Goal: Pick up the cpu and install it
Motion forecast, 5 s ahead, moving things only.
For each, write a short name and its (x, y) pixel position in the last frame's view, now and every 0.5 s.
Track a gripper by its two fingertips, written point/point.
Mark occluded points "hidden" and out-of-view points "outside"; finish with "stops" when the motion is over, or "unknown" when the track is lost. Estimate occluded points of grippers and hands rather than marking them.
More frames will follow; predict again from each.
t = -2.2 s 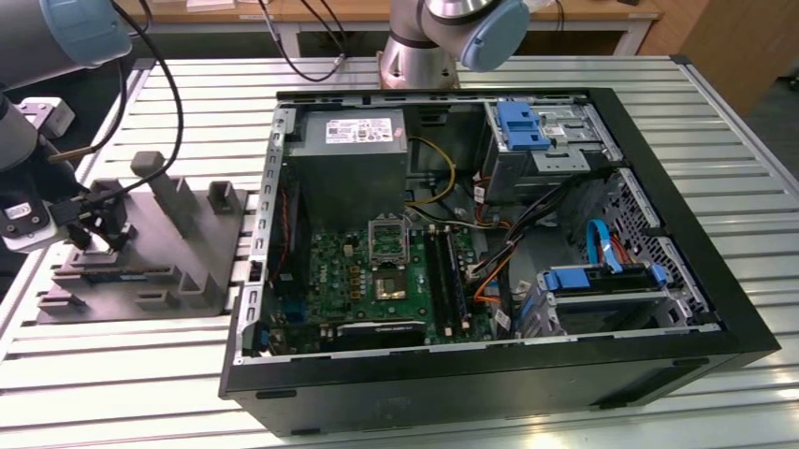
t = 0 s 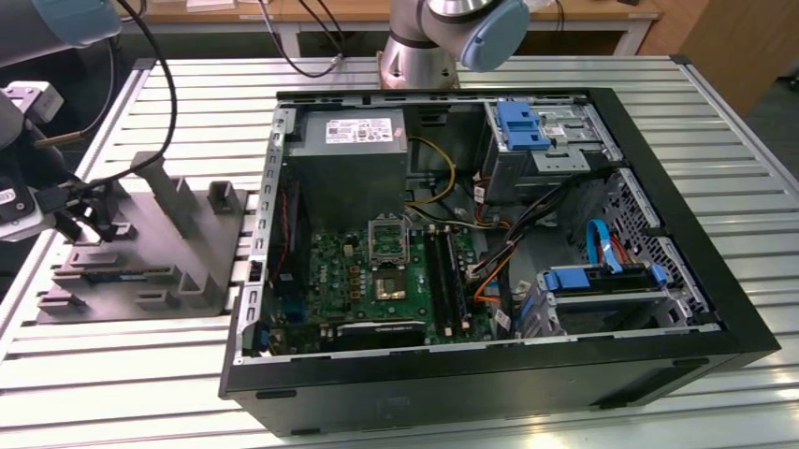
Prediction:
square silver CPU chip: (86, 237) (85, 236) (84, 234) (83, 233) (82, 231) (79, 228) (77, 225) (72, 221) (67, 216) (61, 210) (55, 203)
gripper: (115, 242)/(86, 243) (115, 242)/(85, 243) (115, 242)/(85, 243) (113, 241)/(84, 241) (110, 238)/(81, 238) (108, 236)/(78, 236) (105, 232)/(75, 233) (101, 228)/(70, 228) (96, 223)/(65, 223) (90, 216)/(58, 217) (84, 210)/(52, 210)

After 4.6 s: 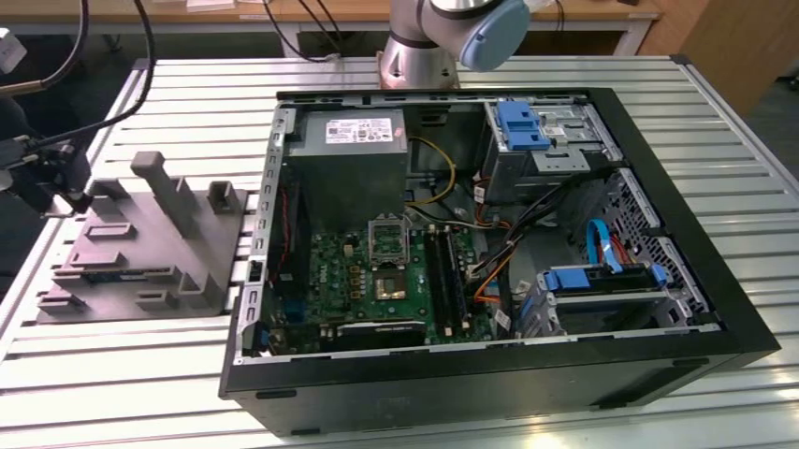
square silver CPU chip: (60, 208) (54, 201) (45, 193) (35, 185) (24, 173) (12, 160) (1, 148) hidden hidden hidden hidden
gripper: (89, 215)/(57, 215) (83, 209)/(50, 209) (76, 201)/(42, 201) (67, 192)/(33, 192) (57, 181)/(22, 182) (47, 171)/(11, 171) (36, 159)/outside (20, 142)/outside (7, 127)/outside stops

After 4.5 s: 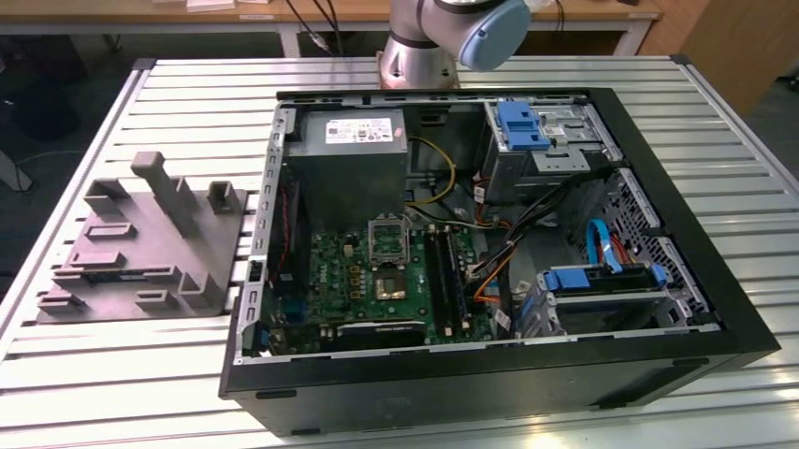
square silver CPU chip: hidden hidden (0, 116) (6, 115) (18, 115) (30, 115) (42, 114) (54, 114) (65, 114) (76, 113) (86, 113)
gripper: (7, 127)/outside (13, 127)/outside (26, 126)/outside (39, 125)/outside (51, 125)/(11, 125) (64, 124)/(24, 124) (76, 124)/(36, 124) (87, 123)/(47, 123) (98, 123)/(58, 123) (109, 122)/(69, 122) (117, 122)/(77, 122)

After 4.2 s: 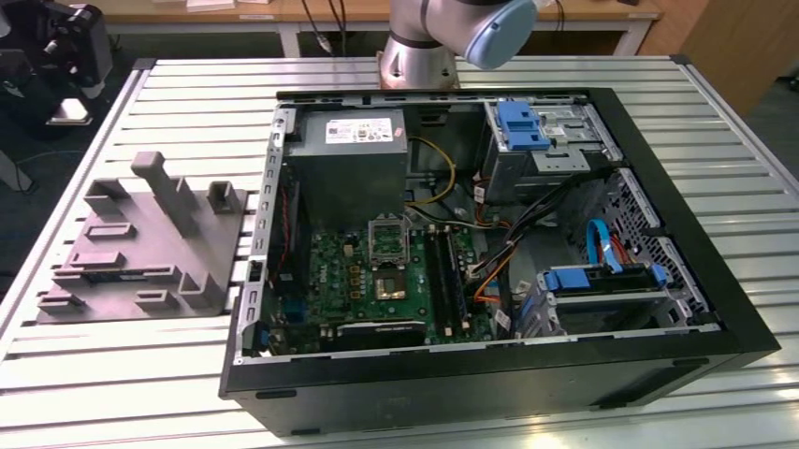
square silver CPU chip: (70, 114) (80, 113) (90, 112) (100, 112) (110, 111) (118, 111) (125, 110) (130, 110) (135, 110) (140, 110) (149, 109)
gripper: (103, 122)/(63, 122) (113, 122)/(73, 122) (120, 122)/(80, 122) (133, 121)/(93, 121) (142, 121)/(102, 121) (148, 120)/(109, 120) (155, 120)/(115, 120) (160, 120)/(120, 120) (164, 120)/(125, 120) (169, 119)/(130, 119) (176, 119)/(136, 119)

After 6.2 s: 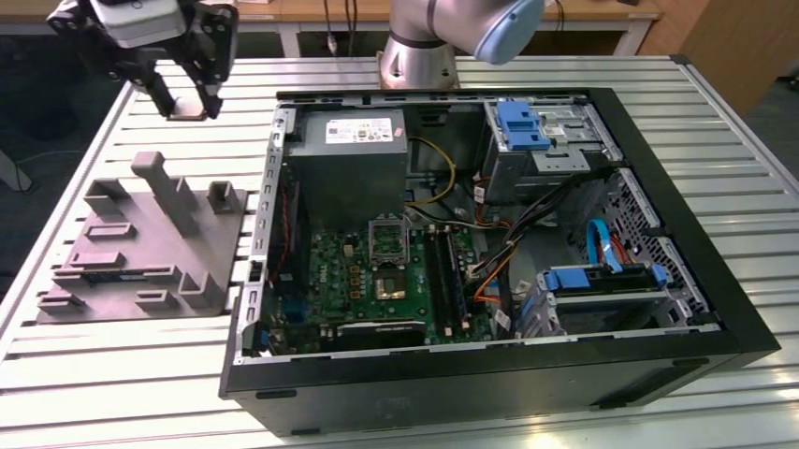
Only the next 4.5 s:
square silver CPU chip: (187, 109) (211, 108) (235, 107) (260, 106) (284, 106) (302, 109) (311, 115) (321, 122) (337, 129) (361, 133)
gripper: (214, 117)/(175, 117) (238, 116)/(199, 116) (261, 115)/(222, 115) (285, 114)/(246, 114) (308, 113)/(269, 113) (330, 113)/(292, 113) (336, 121)/(298, 121) (339, 132)/(300, 133) (359, 136)/(321, 136) (383, 139)/(345, 139)

